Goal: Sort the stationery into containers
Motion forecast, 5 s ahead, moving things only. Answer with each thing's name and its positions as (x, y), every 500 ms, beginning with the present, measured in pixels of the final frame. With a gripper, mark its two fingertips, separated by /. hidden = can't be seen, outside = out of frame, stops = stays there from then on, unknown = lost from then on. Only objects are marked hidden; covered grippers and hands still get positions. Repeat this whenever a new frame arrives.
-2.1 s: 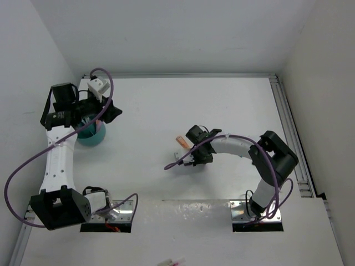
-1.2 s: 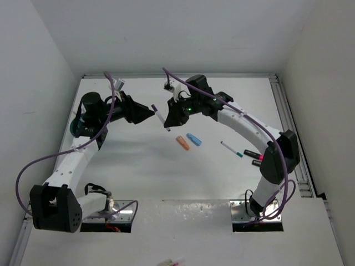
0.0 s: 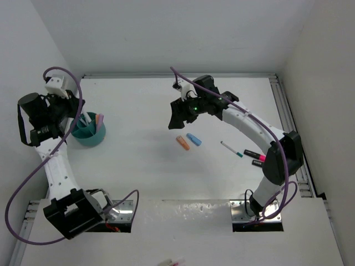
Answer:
white marker with purple cap: hidden (77, 124) (79, 125) hidden hidden hidden hidden hidden hidden (80, 136) (80, 136)
white marker with teal cap: (231, 149) (231, 149) (231, 149) (231, 149) (231, 149) (231, 149) (230, 149) (196, 129) (175, 138) (170, 141) (168, 143)
robot's left gripper: (81, 100)/(84, 100) (74, 111)/(76, 111) (77, 114)/(81, 115) (84, 98)/(95, 103) (109, 102)/(118, 110) (110, 104)/(119, 112) (110, 104)/(119, 111) (132, 105)/(139, 113) (159, 132)/(158, 145) (171, 149)/(165, 159) (174, 149)/(168, 157)
robot's right gripper: (169, 127)/(178, 120) (169, 132)/(178, 124) (180, 134)/(190, 127) (218, 141)/(224, 136) (229, 148)/(234, 143) (231, 150)/(235, 146) (235, 152)/(235, 151) (196, 128)/(197, 128) (175, 141)/(175, 141) (170, 144)/(170, 144) (167, 146)/(167, 147)

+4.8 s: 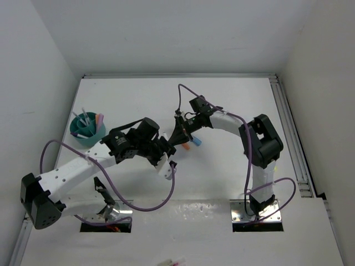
white marker with teal cap: (168, 143) hidden hidden hidden hidden hidden (85, 125) (83, 129) (81, 133) hidden hidden
robot's left gripper: (174, 149)/(168, 159) (173, 150)/(170, 153) (171, 148)/(171, 150) (127, 113)/(128, 115) (86, 110)/(88, 111) (81, 112)/(83, 112) (83, 118)/(85, 118) (77, 115)/(86, 118) (95, 105)/(104, 112) (109, 106)/(118, 115) (113, 106)/(122, 115)
robot's right gripper: (168, 145)/(168, 146) (166, 147)/(167, 148) (163, 138)/(170, 150) (197, 112)/(206, 117) (204, 123)/(215, 126) (205, 125)/(215, 128) (206, 130)/(217, 132) (206, 142)/(216, 139) (198, 146)/(209, 139) (191, 143)/(202, 135) (193, 144)/(201, 137)

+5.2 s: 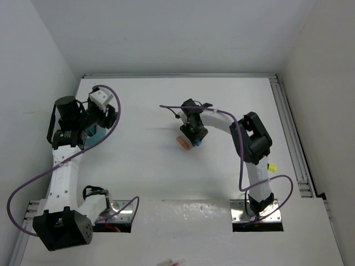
short blue highlighter: (194, 139) (186, 137) (160, 133) (157, 135) hidden (149, 138) (114, 112) (71, 100) (63, 124) (71, 119) (77, 120)
robot's left gripper: (110, 105)/(120, 113) (120, 112)/(130, 119) (143, 123)/(150, 128) (151, 130)/(155, 132) (153, 133)/(154, 134) (147, 134)/(148, 134) (116, 100)/(117, 100) (56, 100)/(58, 100) (57, 121)/(59, 120) (66, 112)/(68, 112) (69, 114)/(71, 114)
robot's right gripper: (194, 145)/(200, 140) (190, 144)/(193, 142) (164, 137)/(167, 134) (162, 140)/(164, 136) (162, 142)/(164, 138) (159, 145)/(165, 130) (183, 116)/(199, 105) (189, 119)/(204, 110) (184, 123)/(199, 114) (186, 126)/(200, 117) (188, 127)/(202, 118)

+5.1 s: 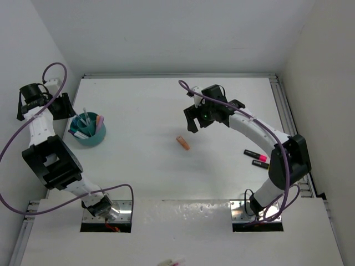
robot's left gripper: (67, 114)/(75, 113) (64, 102)/(76, 102) (74, 98)/(87, 100) (87, 94)/(98, 101) (155, 127)/(154, 139) (171, 151)/(168, 159) (181, 147)/(178, 157) (184, 153)/(179, 163) (180, 151)/(178, 157) (180, 151)/(179, 154) (144, 102)/(146, 105)
robot's right gripper: (189, 128)/(202, 120) (188, 142)/(199, 136) (179, 141)/(190, 136) (180, 140)/(183, 138) (176, 140)/(180, 139) (186, 138)/(190, 139) (184, 149)/(187, 151) (180, 148)/(183, 151) (177, 147)/(180, 151) (174, 144)/(181, 153) (199, 107)/(209, 115)

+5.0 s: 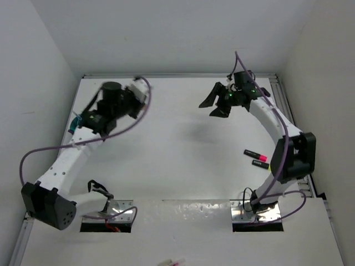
black highlighter with pink cap: (255, 155) (255, 155) (255, 155) (255, 155) (255, 155) (255, 155) (255, 155) (249, 150) (236, 140) (196, 127) (186, 144)
robot's left gripper: (144, 102)/(146, 104) (62, 98)/(66, 98) (63, 116)/(66, 116) (68, 114)/(70, 114) (69, 113)/(76, 112) (64, 98)/(76, 100) (112, 92)/(122, 102) (124, 102)/(133, 112) (132, 107)/(139, 118) (178, 135)/(176, 148) (177, 154)/(172, 163)
robot's right gripper: (200, 107)/(209, 115) (202, 110)/(213, 116) (201, 114)/(211, 119) (200, 115)/(210, 120) (202, 117)/(212, 121) (231, 131)/(239, 131) (252, 155)/(260, 151) (253, 157)/(258, 153) (236, 143)/(239, 140) (186, 131)/(189, 131) (184, 145)/(188, 147)

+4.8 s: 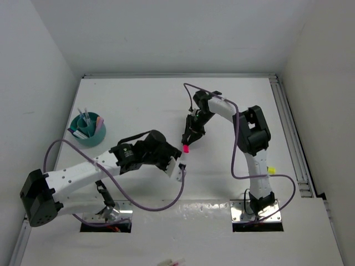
black highlighter with pink cap: (186, 142) (186, 148) (186, 150) (186, 150) (185, 149) (182, 148) hidden (98, 95) (92, 102) (89, 105) (93, 115)
robot's left gripper: (178, 150)/(173, 160) (179, 157)/(175, 164) (185, 157)/(181, 164) (186, 160)/(181, 166) (186, 157)/(184, 161) (186, 151)/(184, 153) (137, 85)/(140, 87) (101, 88)/(104, 89) (91, 97)/(94, 98) (88, 101)/(91, 103) (83, 90)/(94, 96)
robot's right gripper: (184, 143)/(187, 145) (184, 149)/(188, 151) (184, 151)/(188, 153) (183, 150)/(187, 153) (182, 151)/(186, 154) (177, 143)/(191, 152) (217, 108)/(226, 120) (215, 112)/(223, 125) (214, 113)/(222, 125) (214, 114)/(222, 126) (217, 118)/(224, 126)

